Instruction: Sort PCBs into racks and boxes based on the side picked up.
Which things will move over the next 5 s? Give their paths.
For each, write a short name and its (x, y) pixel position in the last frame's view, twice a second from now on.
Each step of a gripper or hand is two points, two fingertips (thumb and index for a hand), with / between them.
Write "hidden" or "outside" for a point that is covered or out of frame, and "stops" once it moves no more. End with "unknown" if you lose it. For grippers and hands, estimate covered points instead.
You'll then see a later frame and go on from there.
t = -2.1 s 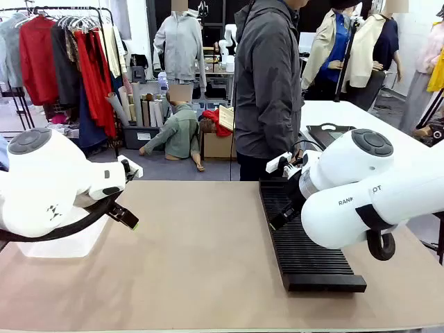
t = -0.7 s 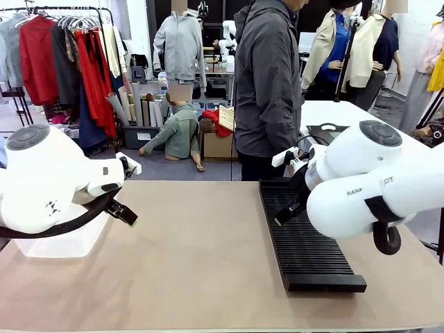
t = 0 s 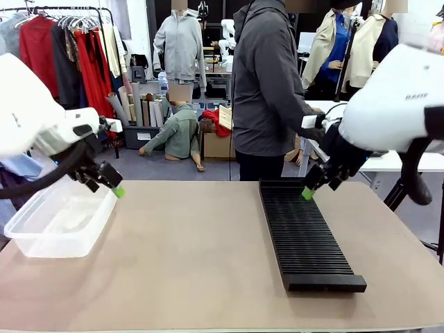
black tray with handles: (343, 139) (321, 139) (298, 140) (270, 143) (226, 154) (207, 164) (209, 166) (210, 166) (206, 168) (203, 168) (200, 169)
green circuit board: hidden hidden hidden (252, 148) (203, 157) (185, 166) (189, 166) (190, 156) (192, 150) (195, 148) (196, 148)
green circuit board: hidden hidden hidden (283, 144) (243, 157) (227, 166) (229, 168) (230, 168) (225, 168) (222, 167) (219, 168)
hand on the left: (322, 114)/(325, 120) (291, 123)/(293, 130) (261, 132)/(261, 140) (225, 140)/(225, 149) (180, 146)/(177, 153) (191, 154)/(167, 161) (202, 162)/(173, 166) (193, 152)/(175, 152) (192, 147)/(183, 149) (194, 143)/(188, 147) (195, 141)/(189, 145)
hand on the right: outside outside outside (284, 129)/(290, 134) (255, 148)/(267, 154) (241, 157)/(255, 166) (244, 159)/(257, 167) (244, 157)/(258, 166) (238, 156)/(253, 165) (233, 155)/(248, 163) (230, 156)/(246, 163)
robot's left gripper: (123, 196)/(99, 190) (112, 168)/(97, 175) (75, 146)/(73, 165) (36, 140)/(42, 163) stops
robot's right gripper: (330, 189)/(305, 196) (333, 178)/(314, 171) (350, 166)/(356, 143) (372, 162)/(390, 136) stops

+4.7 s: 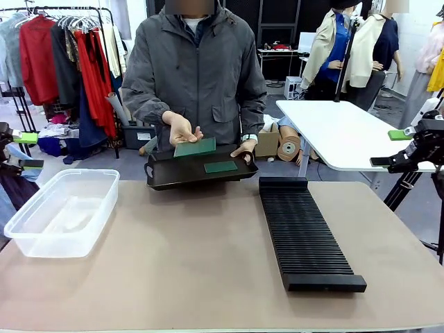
black tray with handles: (201, 168) (199, 169) (197, 170) (198, 170) (201, 171) (205, 171) (208, 171) stops
green circuit board: (196, 147) (196, 148) (196, 150) (194, 151) (198, 155) (203, 158) (207, 160) stops
green circuit board: (221, 166) (219, 168) (217, 170) (218, 170) (221, 170) (224, 171) (228, 173) stops
hand on the left: (195, 141)/(189, 145) (195, 141)/(188, 145) (196, 142)/(188, 146) (194, 143)/(187, 146) (198, 146)/(191, 150) (203, 149)/(196, 152) (207, 151)/(200, 154) stops
hand on the right: (231, 155)/(247, 162) (230, 157)/(246, 164) (229, 158)/(244, 165) (229, 158)/(245, 165) (232, 159)/(248, 166) (237, 160)/(252, 168) (241, 160)/(256, 169) stops
robot's right gripper: (372, 162)/(389, 136) (371, 162)/(388, 136) (346, 156)/(359, 131) (313, 160)/(320, 138) (284, 159)/(288, 141) (259, 162)/(262, 146) (244, 163)/(246, 146) (227, 162)/(228, 144) (221, 162)/(222, 144) (220, 162)/(220, 146) (218, 160)/(217, 153)

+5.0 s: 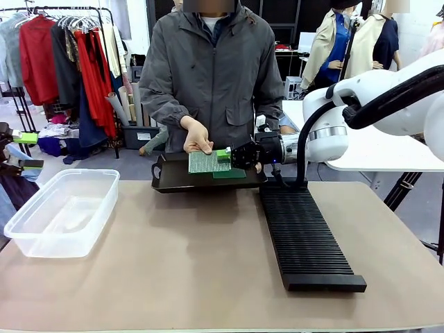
black tray with handles: (210, 171) (210, 172) (210, 173) (210, 173) (205, 172) (199, 172) (193, 170) (192, 169) (193, 168) (195, 168) (199, 166)
green circuit board: (210, 161) (210, 162) (210, 162) (210, 162) (210, 162) (210, 162) (210, 162) (210, 162) (217, 160) (239, 159) (272, 164)
green circuit board: (229, 173) (230, 173) (230, 173) (230, 173) (225, 173) (219, 173) (214, 172) (213, 171) (214, 171) (216, 171) (219, 170)
hand on the left: (210, 153)/(202, 155) (209, 153)/(201, 155) (210, 153)/(202, 156) (210, 153)/(202, 156) (175, 157)/(165, 161) (151, 162)/(142, 167) (143, 168)/(139, 172) (142, 166)/(139, 171) (144, 165)/(141, 170) (147, 163)/(144, 169) (150, 160)/(148, 167)
hand on the right: (244, 162)/(259, 171) (245, 162)/(259, 171) (245, 162)/(259, 171) (245, 162)/(259, 171) (241, 162)/(254, 172) (236, 162)/(249, 171) (231, 161)/(244, 170) (231, 161)/(244, 169) (231, 160)/(244, 169) (232, 160)/(245, 169) (235, 160)/(249, 168)
robot's right gripper: (218, 160)/(217, 153) (217, 158)/(217, 158) (217, 159)/(217, 159) (217, 159)/(217, 159) (217, 159)/(217, 158) (217, 159)/(217, 158) (217, 159)/(217, 158) (217, 159)/(217, 158) (220, 158)/(220, 158) (246, 157)/(246, 156) (280, 161)/(281, 161)

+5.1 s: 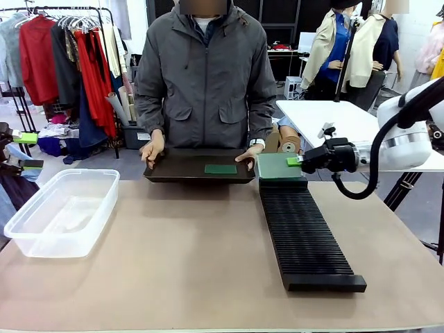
green circuit board: (279, 166) (291, 173) (296, 178) (290, 177) (293, 176) (293, 182) (291, 191) stops
robot's right gripper: (287, 163)/(287, 162) (300, 170)/(300, 170) (304, 176)/(304, 176) (297, 176)/(297, 176) (300, 174)/(301, 174) (299, 180)/(300, 180) (298, 189)/(298, 189) stops

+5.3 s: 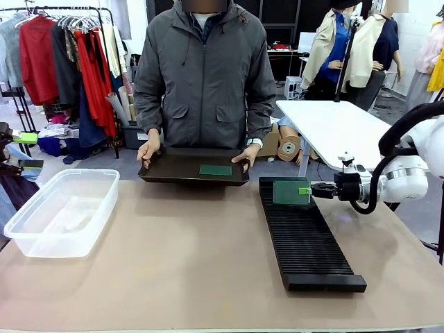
hand on the right: (232, 161)/(246, 169) (232, 161)/(246, 169) (233, 161)/(246, 169) (233, 161)/(246, 169) (233, 161)/(246, 169) (232, 161)/(246, 169) (232, 161)/(246, 169) (232, 161)/(246, 169) (232, 161)/(246, 170) (233, 160)/(245, 171) (223, 160)/(233, 169)

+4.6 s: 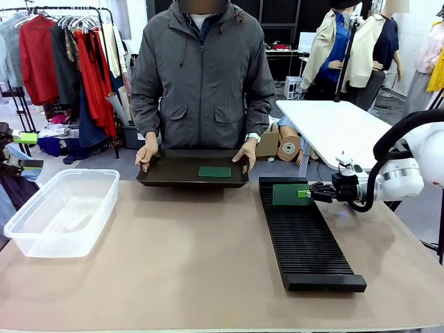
green circuit board: (215, 172) (215, 172) (214, 172) (214, 172) (212, 169) (212, 166) (210, 166) (207, 166) (205, 164) (205, 156) (204, 147)
hand on the right: (233, 160)/(245, 171) (220, 160)/(231, 168) (206, 164)/(220, 173) (205, 165)/(223, 175) (209, 164)/(225, 170) (211, 162)/(223, 166) (211, 159)/(221, 164) (210, 158)/(217, 162) (208, 156)/(214, 159) (207, 147)/(213, 150) (205, 138)/(212, 141)
robot's right gripper: (297, 194)/(297, 194) (297, 194)/(298, 195) (298, 193)/(300, 198) (301, 189)/(306, 197) (301, 189)/(306, 198) (301, 189)/(306, 198) (301, 189)/(306, 198) (301, 189)/(306, 198) (309, 171)/(315, 179) (309, 162)/(321, 166) (311, 164)/(326, 154)

